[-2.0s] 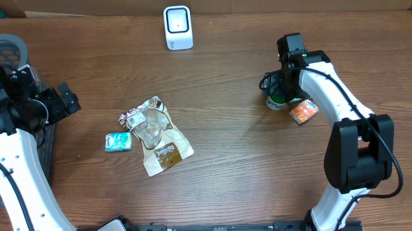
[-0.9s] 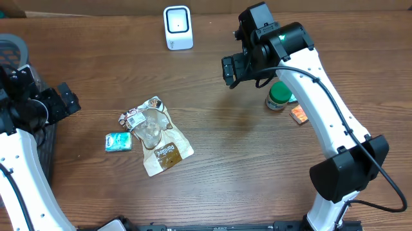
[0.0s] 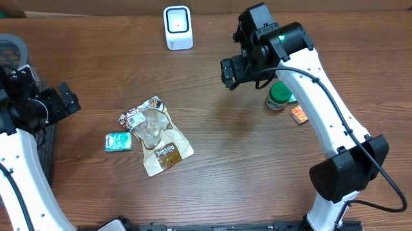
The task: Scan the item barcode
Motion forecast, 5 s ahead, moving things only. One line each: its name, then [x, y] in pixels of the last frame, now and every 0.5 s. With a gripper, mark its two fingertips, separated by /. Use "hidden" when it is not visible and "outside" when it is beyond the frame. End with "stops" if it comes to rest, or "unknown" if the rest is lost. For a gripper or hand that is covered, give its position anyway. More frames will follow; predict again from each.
beige and brown snack pouch: [156, 137] [156, 137] [156, 137] [156, 137] [149, 139] [136, 143] [136, 143] [125, 155] [153, 131] stops
small teal tissue pack: [118, 142] [118, 142] [118, 142] [118, 142] [115, 143] [105, 144] [105, 144] [93, 150] stops
robot's left gripper: [43, 115]/[76, 97] [43, 115]/[76, 97] [43, 115]/[76, 97] [43, 115]/[76, 97] [43, 115]/[76, 97] [43, 115]/[76, 97] [43, 115]/[76, 97] [43, 115]/[76, 97] [43, 115]/[76, 97] [44, 115]/[76, 97] [68, 101]/[68, 100]
robot's right gripper: [226, 81]/[257, 74] [226, 81]/[257, 74] [211, 78]/[239, 73] [169, 128]/[189, 120] [155, 143]/[166, 137] [162, 132]/[162, 132] [152, 114]/[164, 110] [141, 130]/[143, 129] [181, 110]/[181, 110] [183, 113]/[198, 112] [210, 111]/[223, 111]

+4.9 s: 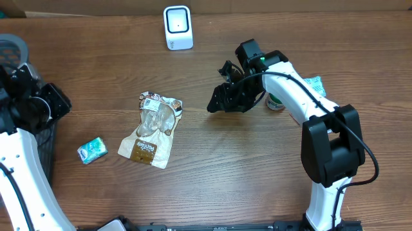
beige and brown snack pouch: [153, 131] [153, 131] [161, 130] [169, 129] [178, 129] [178, 129] [178, 128] [178, 128] [176, 129] [190, 128] [202, 112]
robot's left gripper: [65, 102]/[69, 99] [103, 110]/[103, 110] [116, 117]/[116, 117] [140, 128]/[140, 128] [162, 126]/[162, 126] [165, 119]/[165, 119] [163, 130]/[163, 130] [163, 130]/[163, 130] [163, 131]/[163, 131] [163, 134]/[163, 134] [149, 127]/[151, 126]
robot's right gripper: [210, 110]/[224, 111] [208, 112]/[221, 112] [195, 117]/[208, 116] [198, 115]/[215, 115] [201, 112]/[218, 113] [206, 108]/[224, 110] [201, 108]/[219, 110] [192, 117]/[207, 120] [178, 127]/[182, 128] [193, 125]/[196, 126] [202, 93]/[205, 93]

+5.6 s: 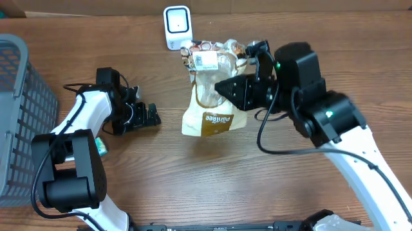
beige and brown snack pouch: [215, 88] [216, 37] [223, 6] [220, 4] [214, 9] [207, 13] [252, 38] [310, 67] [342, 91] [338, 107] [334, 122]
robot's right gripper: [220, 87]/[224, 87] [214, 26]/[219, 24] outside [202, 6]/[204, 3] [202, 8]/[204, 5] [203, 9]/[205, 7] outside [361, 61]/[367, 63] [343, 100]/[347, 102] [341, 114]/[344, 116] [337, 109]/[350, 118]

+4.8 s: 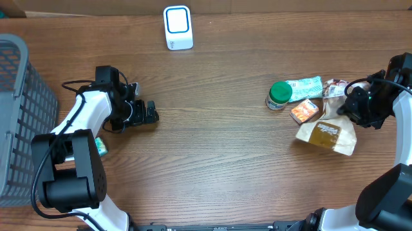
beige and brown snack pouch: [335, 117] [332, 129] [330, 137] stops
robot's left gripper: [132, 123]/[158, 117] [132, 123]/[158, 117] [132, 123]/[158, 117] [132, 123]/[158, 117] [131, 109]/[157, 104] [135, 112]/[147, 109] [91, 109]/[112, 99] [78, 135]/[98, 122] [71, 142]/[88, 128] [84, 143]/[102, 132] [91, 144]/[107, 135]
robot's right gripper: [339, 112]/[347, 117] [336, 108]/[351, 118] [336, 77]/[353, 87] [270, 78]/[290, 80] [257, 86]/[278, 88] [256, 86]/[278, 87] [257, 85]/[279, 86] stops

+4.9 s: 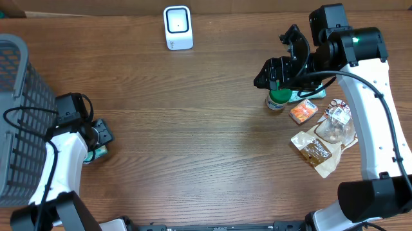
small teal tissue pack: [93, 150] [93, 150] [93, 150] [104, 143] [159, 133] [185, 131] [196, 130] stops
robot's left gripper: [87, 144]/[105, 135] [97, 147]/[111, 140] [101, 144]/[101, 144] [109, 139]/[109, 139] [164, 126]/[164, 126] [198, 127]/[203, 129] [171, 88]/[185, 93] [191, 103]/[198, 109] [214, 120]/[216, 123] [211, 124]/[213, 126] [163, 108]/[165, 109]

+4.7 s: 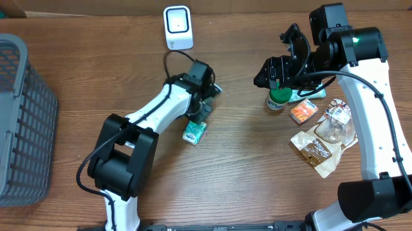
small teal tissue pack: [194, 132] [194, 132] [194, 132] [204, 128] [220, 123] [227, 121] [225, 121] [225, 121] [221, 114] [223, 116] [225, 117]
robot's left gripper: [196, 112]/[199, 115] [165, 97]/[167, 98] [171, 100]/[171, 100] [193, 137]/[194, 137] [218, 114]/[219, 114] [221, 83]/[221, 83] [216, 109]/[216, 109] [206, 126]/[206, 126] [192, 100]/[192, 100] [204, 94]/[204, 94] [217, 115]/[217, 115]
robot's right gripper: [258, 84]/[281, 84] [256, 82]/[279, 84] [217, 101]/[236, 101] [230, 95]/[251, 98] [239, 95]/[259, 99] [253, 120]/[256, 121] [250, 118]/[258, 121] [234, 127]/[241, 131] [228, 110]/[230, 111] [227, 116]/[237, 121] [230, 123]/[240, 128]

